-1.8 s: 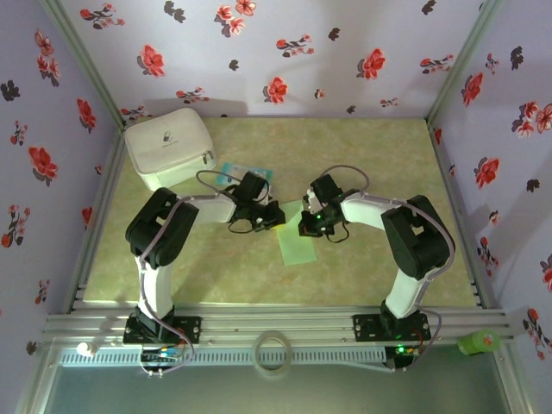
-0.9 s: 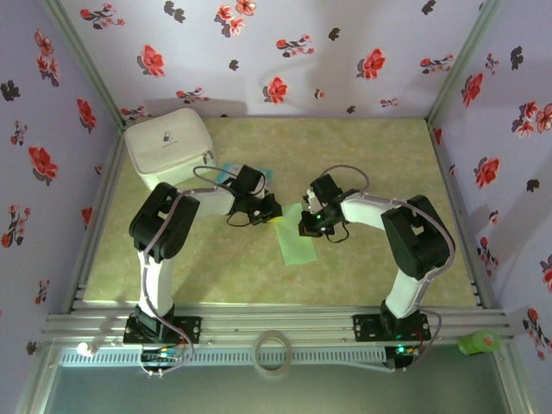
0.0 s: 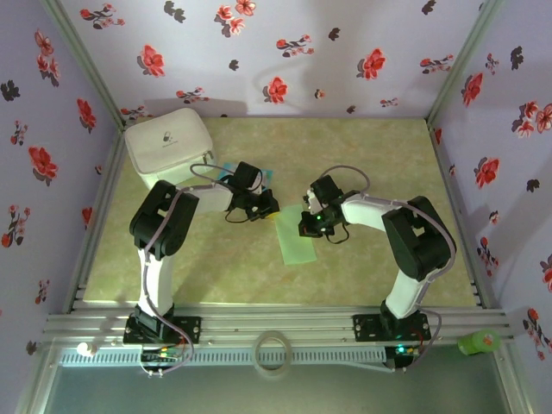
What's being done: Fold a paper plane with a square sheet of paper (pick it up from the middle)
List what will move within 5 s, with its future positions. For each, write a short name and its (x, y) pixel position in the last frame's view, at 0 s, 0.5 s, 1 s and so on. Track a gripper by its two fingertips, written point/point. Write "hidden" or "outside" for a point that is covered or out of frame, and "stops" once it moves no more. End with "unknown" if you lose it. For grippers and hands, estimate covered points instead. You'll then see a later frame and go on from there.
robot's left gripper: (277, 211)/(278, 211) (278, 210)/(279, 210) (280, 209)/(280, 209) (280, 209)/(281, 208) (278, 199)/(281, 198) (285, 217)/(286, 217) (279, 212)/(280, 212) (273, 203)/(273, 203) (282, 200)/(282, 200) (284, 230)/(284, 230) (280, 232)/(281, 232)

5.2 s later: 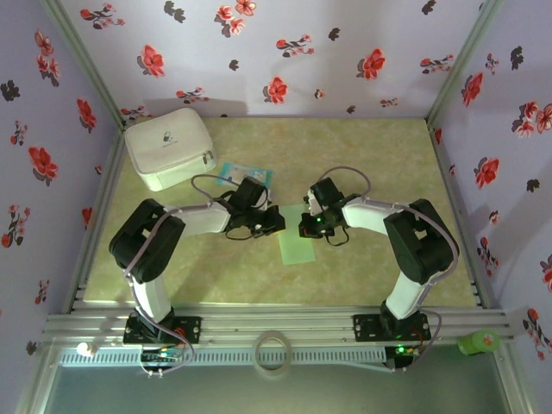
robot's left gripper: (285, 228)/(286, 228) (288, 247)/(288, 247) (287, 250)/(288, 250) (290, 262)/(291, 262) (277, 243)/(278, 242) (292, 205)/(293, 204) (283, 211)/(285, 210) stops
robot's right gripper: (303, 234)/(303, 234) (303, 234)/(303, 234) (303, 234)/(303, 234) (304, 234)/(304, 234) (303, 233)/(306, 233) (322, 230)/(328, 233) (315, 246)/(322, 251) (312, 252)/(320, 258) stops

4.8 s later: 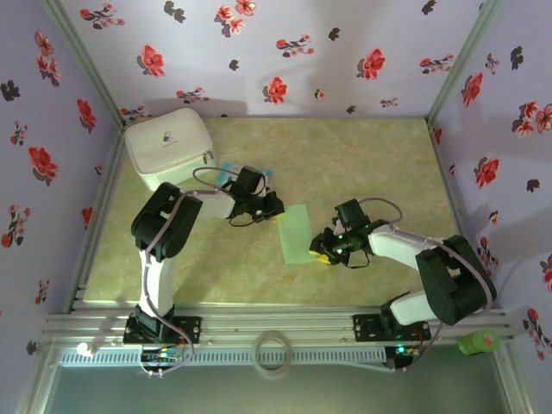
light green paper sheet: (297, 234) (297, 234) (297, 234) (297, 234) (297, 234) (297, 234) (297, 232) (299, 230) (300, 227) (302, 225) (303, 224)
robot's right gripper: (311, 251)/(317, 256) (311, 254)/(318, 259) (308, 248)/(314, 253) (304, 259)/(310, 264) (301, 254)/(307, 260) (304, 258)/(311, 265) (303, 253)/(309, 260) (304, 243)/(311, 252) (304, 232)/(315, 240) (309, 228)/(321, 236) (307, 219)/(317, 227)

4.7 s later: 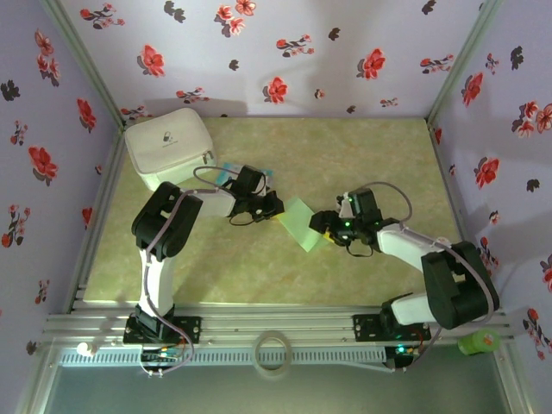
robot's left gripper: (283, 211)/(284, 211) (283, 211)/(284, 211) (283, 211)/(284, 211) (282, 208)/(286, 206) (281, 205)/(285, 203) (286, 214)/(289, 212) (284, 220)/(286, 219) (284, 221)/(285, 221) (284, 219)/(285, 218) (282, 211)/(290, 208) (291, 219)/(300, 223)
robot's right gripper: (310, 225)/(322, 233) (305, 219)/(314, 227) (311, 221)/(316, 224) (316, 229)/(317, 229) (309, 239)/(310, 240) (307, 235)/(310, 239) (305, 231)/(312, 237) (302, 226)/(310, 232) (302, 225)/(307, 229) (305, 225)/(305, 225) (307, 222)/(307, 222)

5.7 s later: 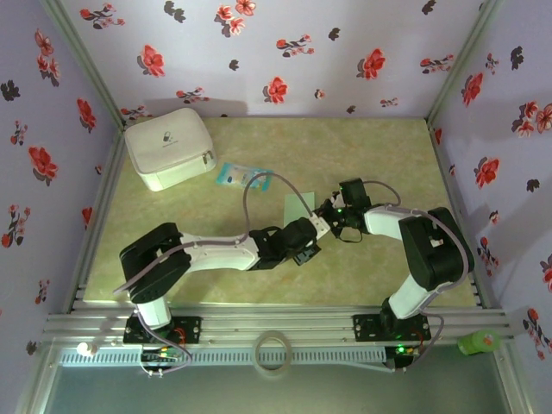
robot's left gripper: (305, 231)/(315, 244) (306, 231)/(311, 238) (307, 235)/(308, 235) (305, 232)/(305, 232) (306, 233)/(306, 233) (305, 231)/(305, 231) (302, 226)/(302, 226) (299, 228)/(299, 228) stops
robot's right gripper: (308, 221)/(308, 222) (308, 221)/(308, 221) (308, 220)/(309, 222) (323, 214)/(331, 222) (320, 235)/(321, 236) (311, 244)/(311, 244) (319, 247)/(319, 247) (321, 247)/(321, 247) (321, 247)/(321, 247) (319, 245)/(320, 246) (314, 244)/(314, 244)

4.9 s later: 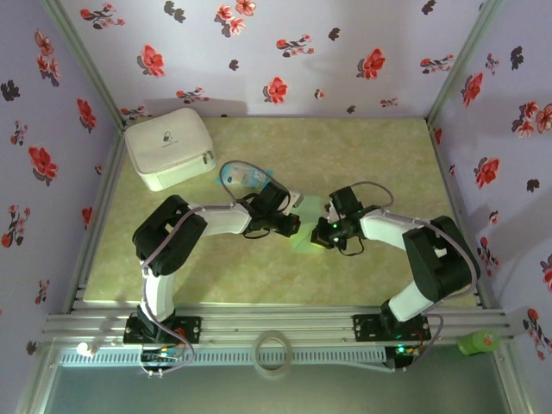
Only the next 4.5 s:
robot's right gripper: (313, 241)/(313, 242) (316, 245)/(316, 245) (316, 245)/(316, 245) (316, 245)/(317, 245) (316, 245)/(317, 245) (316, 238)/(319, 240) (307, 226)/(307, 226) (306, 228)/(306, 228) (309, 232)/(309, 232) (313, 220)/(313, 220)

